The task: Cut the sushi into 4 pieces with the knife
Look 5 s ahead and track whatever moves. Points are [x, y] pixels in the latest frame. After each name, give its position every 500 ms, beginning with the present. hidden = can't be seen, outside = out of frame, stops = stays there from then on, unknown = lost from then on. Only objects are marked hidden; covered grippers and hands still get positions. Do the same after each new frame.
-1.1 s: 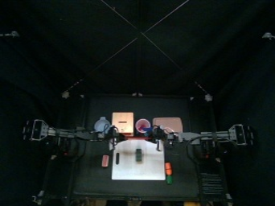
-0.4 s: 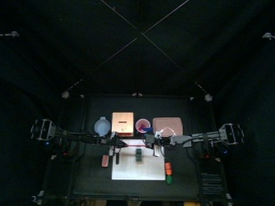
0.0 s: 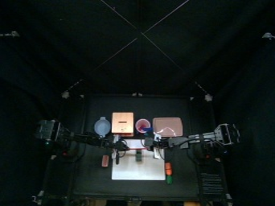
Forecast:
red knife: [138, 149] [139, 150] [139, 150] [139, 151] [139, 154] [140, 152] [140, 148] [140, 149] [140, 154] [141, 156] [141, 157]
robot's left gripper: [125, 150] [126, 151] [127, 152] [127, 153] [127, 155] [128, 153] [129, 149] [127, 148] [126, 156] [127, 157] [127, 159]
robot's right gripper: [150, 148] [151, 149] [151, 149] [151, 151] [150, 152] [151, 151] [150, 148] [150, 147] [150, 153] stops

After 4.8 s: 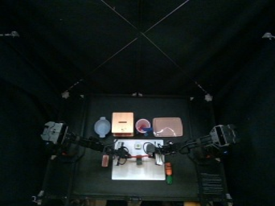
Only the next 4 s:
red knife: [141, 156] [141, 158] [141, 157] [141, 156] [141, 156] [141, 159] [141, 160] stops
sushi piece with red center: [139, 157] [139, 152] stops

